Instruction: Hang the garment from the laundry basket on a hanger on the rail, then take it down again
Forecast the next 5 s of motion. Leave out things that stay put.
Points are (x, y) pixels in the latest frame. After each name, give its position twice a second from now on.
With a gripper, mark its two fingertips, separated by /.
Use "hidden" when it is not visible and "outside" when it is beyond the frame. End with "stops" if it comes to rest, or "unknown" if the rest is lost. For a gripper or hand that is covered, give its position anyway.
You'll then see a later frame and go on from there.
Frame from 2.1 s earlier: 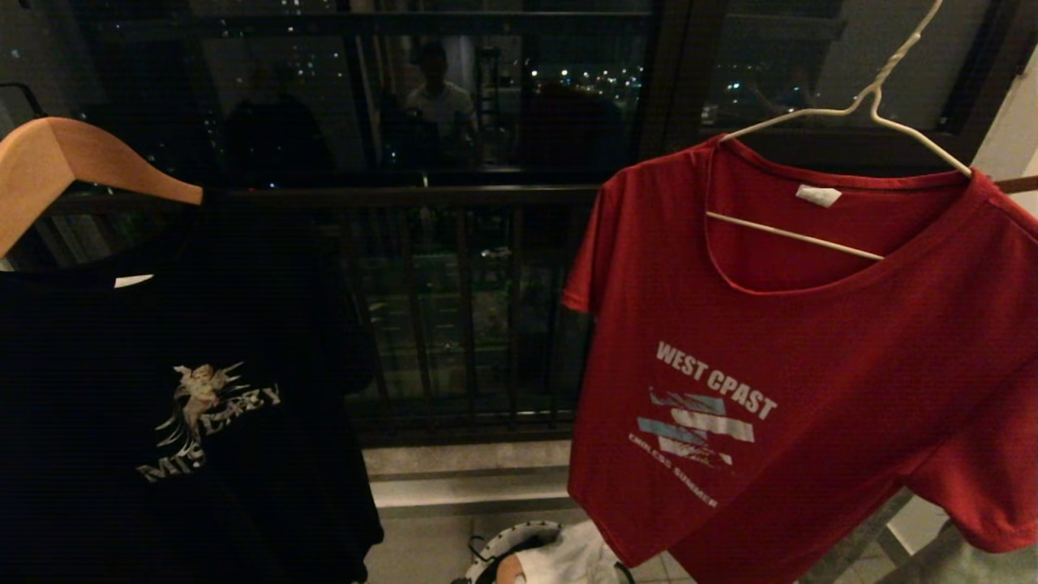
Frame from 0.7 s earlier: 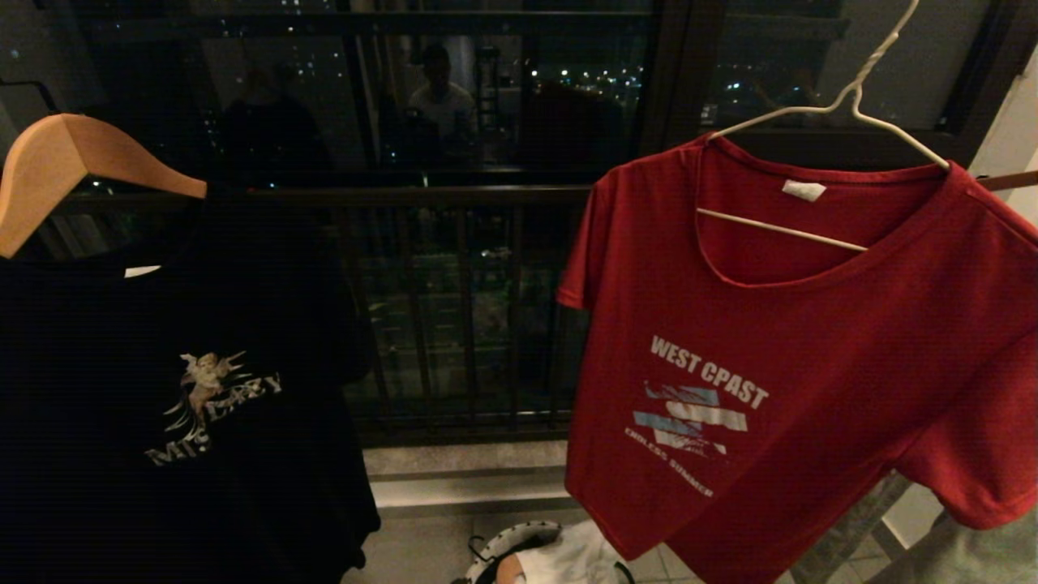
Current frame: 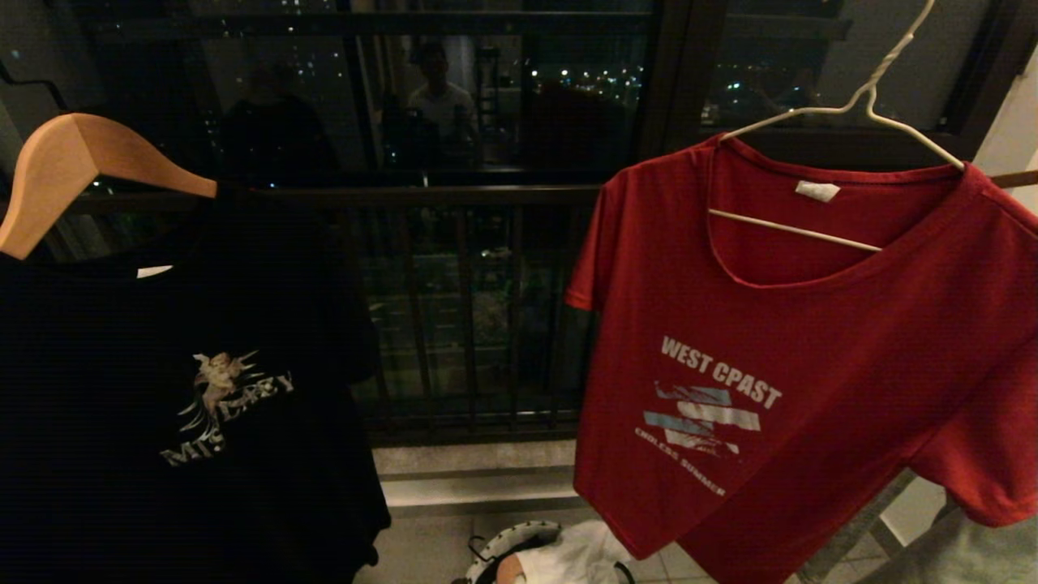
robot's right gripper: outside outside outside outside outside outside (1015, 223)/outside (962, 244)/(1022, 182) (970, 285)/(1022, 216) (969, 299)/(1015, 224) (954, 302)/(998, 228)

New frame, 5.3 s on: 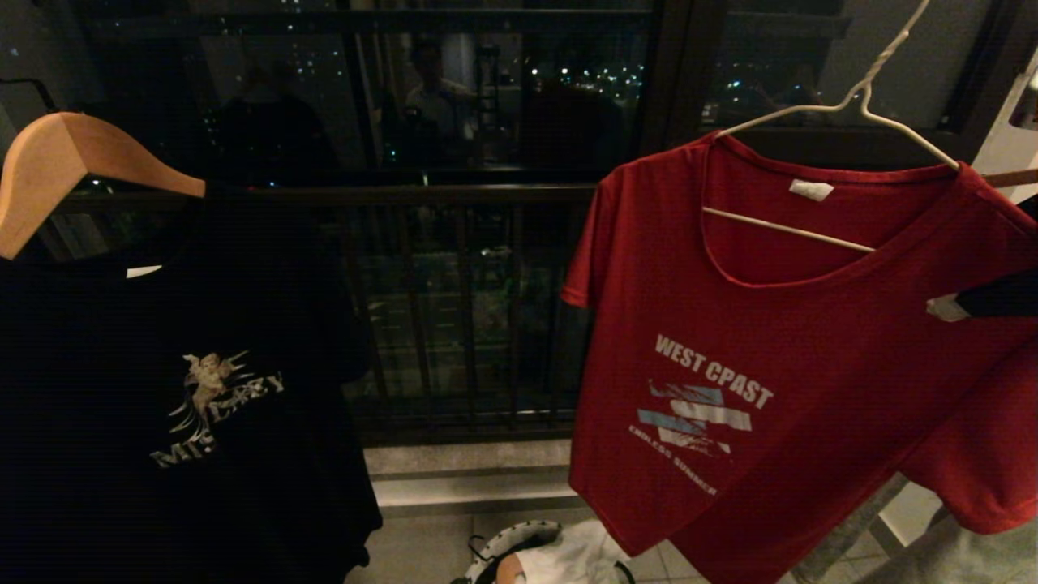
red printed T-shirt: (787, 357) (794, 358) (798, 361) (802, 361) (806, 358) (805, 357) (806, 358) (810, 359) (812, 360) stops
white wire hanger: (837, 156) (845, 157) (852, 160) (854, 156) (857, 153) (867, 147) (882, 144) (893, 146) (906, 147) (925, 149) (946, 144)
robot's right gripper: (947, 303)/(990, 231) (938, 303)/(980, 233) (944, 291)/(968, 250) (955, 275)/(957, 272) (960, 272)/(962, 269) (977, 263)/(979, 260) (995, 268)/(997, 264) (1011, 275)/(1013, 271) (1027, 282)/(1029, 278) outside outside

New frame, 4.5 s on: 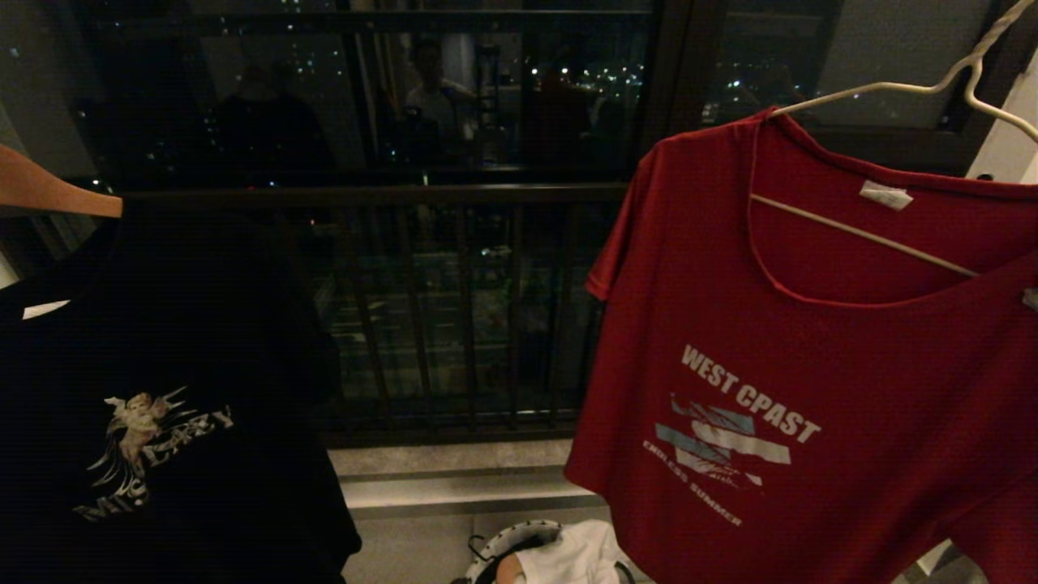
red printed T-shirt: (819, 362) (821, 359) (818, 357) (794, 364) (759, 430) (712, 454) (702, 458) (686, 468) (667, 480) (669, 485) (652, 467)
white wire hanger: (926, 149) (947, 143) (962, 143) (936, 156) (848, 233) (754, 270) (730, 283) (715, 294) (697, 305) (694, 310) (675, 293)
robot's left gripper: outside outside outside outside outside outside outside (316, 382)/(318, 384) (379, 369)/(380, 370) (358, 359)/(358, 360) (429, 351)/(431, 352)
robot's right gripper: outside outside outside outside (990, 393)/(988, 388) (853, 423)/(852, 418) (821, 443)/(820, 439) (821, 452)/(820, 447) (804, 475)/(802, 470) (803, 478)/(801, 473) (777, 470)/(775, 466)

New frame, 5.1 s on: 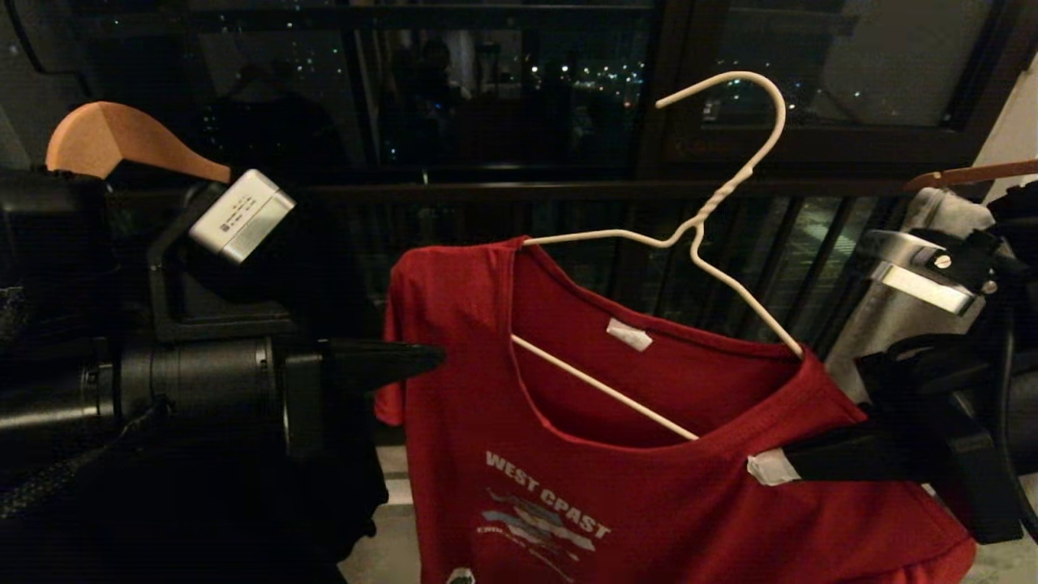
red printed T-shirt: (646, 461) (632, 468) (625, 476) (621, 480) (621, 483) (621, 480) (621, 476) (620, 474) (612, 464) (601, 455) (591, 455)
white wire hanger: (668, 287) (641, 298) (632, 304) (629, 308) (627, 311) (627, 308) (629, 303) (628, 301) (627, 299) (623, 298) (616, 296)
robot's left gripper: (448, 347)/(450, 349) (449, 306)/(474, 315) (423, 294)/(504, 320) (394, 278)/(498, 312) (391, 274)/(504, 314) (382, 275)/(499, 311) (394, 280)/(485, 307) (434, 287)/(438, 288) (373, 240)/(377, 241) (310, 209)/(315, 210) (286, 225)/(291, 226)
robot's right gripper: (766, 460)/(765, 456) (740, 470)/(739, 466) (736, 482)/(735, 477) (737, 493)/(736, 488) (734, 498)/(733, 493) (734, 493)/(734, 488) (731, 486)/(731, 481) (733, 487)/(732, 482) (734, 494)/(733, 488) (737, 493)/(736, 488) (734, 482)/(734, 477)

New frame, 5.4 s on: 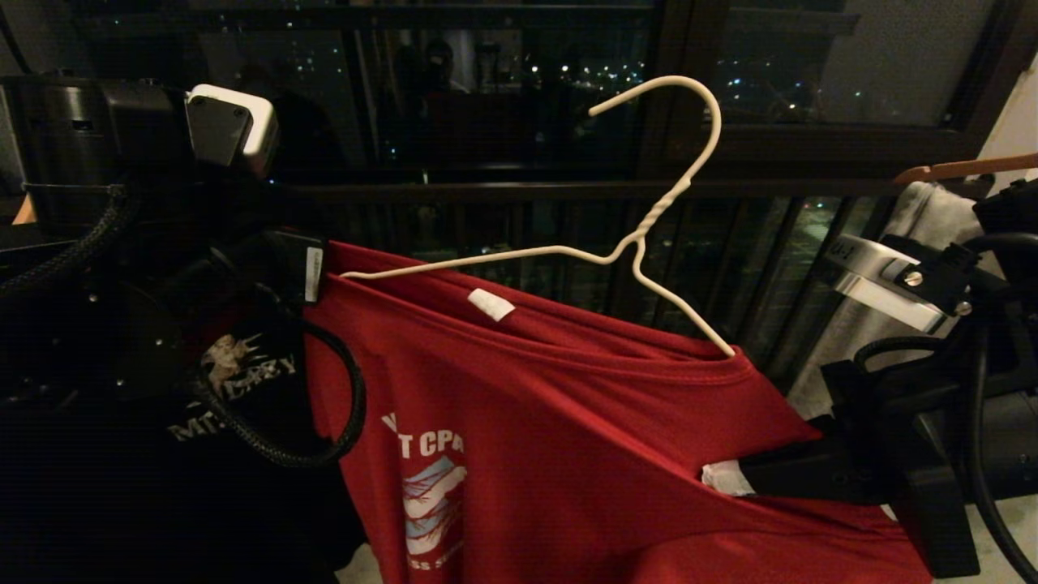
red printed T-shirt: (584, 456) (583, 459) (599, 474) (611, 486) (631, 495) (656, 503) (668, 508) (680, 513) (692, 516) (704, 519) (730, 516)
robot's left gripper: (272, 225)/(276, 226) (257, 229)/(261, 230) (287, 279)/(290, 280) (298, 311)/(302, 312) (336, 349)/(340, 351) (380, 389)/(383, 391) (409, 407)/(412, 409) (405, 405)/(415, 413) (380, 385)/(438, 430) (387, 388)/(467, 447) (385, 439)/(476, 513)
robot's right gripper: (736, 478)/(736, 473) (738, 475)/(737, 470) (741, 474)/(740, 469) (737, 461)/(736, 457) (735, 455)/(735, 451) (731, 438)/(731, 434) (730, 438)/(730, 434) stops

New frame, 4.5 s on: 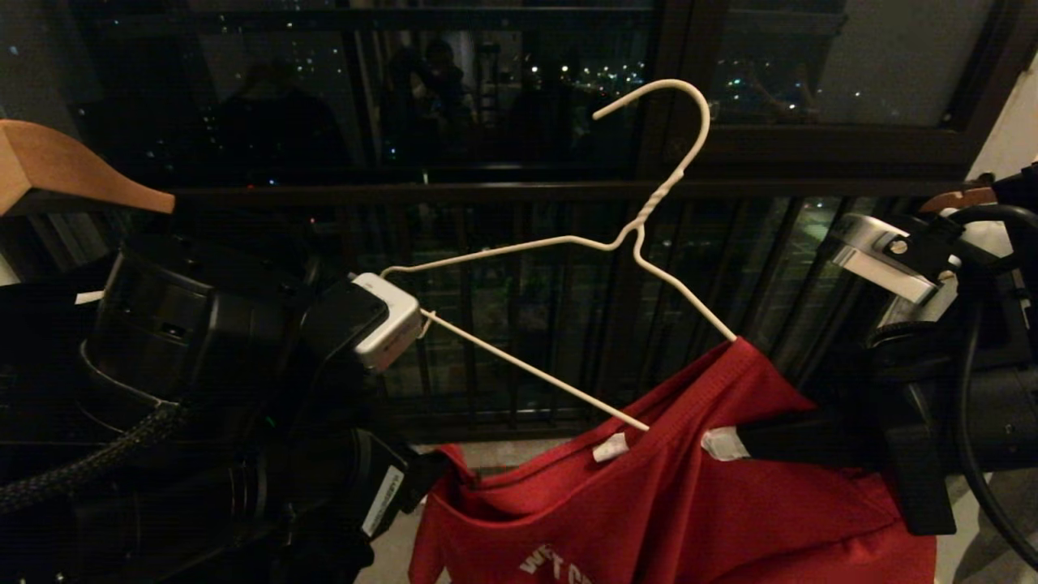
red printed T-shirt: (702, 519) (728, 516) (754, 513) (777, 518) (799, 524) (820, 524) (853, 525) (877, 543) (875, 552) (860, 544) (842, 529)
white wire hanger: (624, 290) (624, 290) (624, 290) (633, 323) (643, 361) (660, 382) (683, 384) (656, 422) (622, 438) (604, 419) (599, 382)
robot's left gripper: (387, 385)/(467, 444) (385, 440)/(476, 513) (393, 442)/(455, 491) (337, 406)/(340, 408) (297, 372)/(300, 374) (361, 408)/(363, 410) (358, 401)/(359, 403) (330, 405)/(329, 407) (330, 415)/(321, 434) (348, 416)/(313, 497) (352, 414)/(303, 528)
robot's right gripper: (723, 437)/(723, 434) (723, 437)/(723, 433) (722, 437)/(723, 433) (713, 413)/(714, 409) (760, 470)/(760, 465) (816, 461)/(815, 456) (876, 452)/(873, 445) (872, 497)/(867, 488) (828, 524)/(823, 513) (810, 500)/(805, 490) (800, 473)/(796, 464)

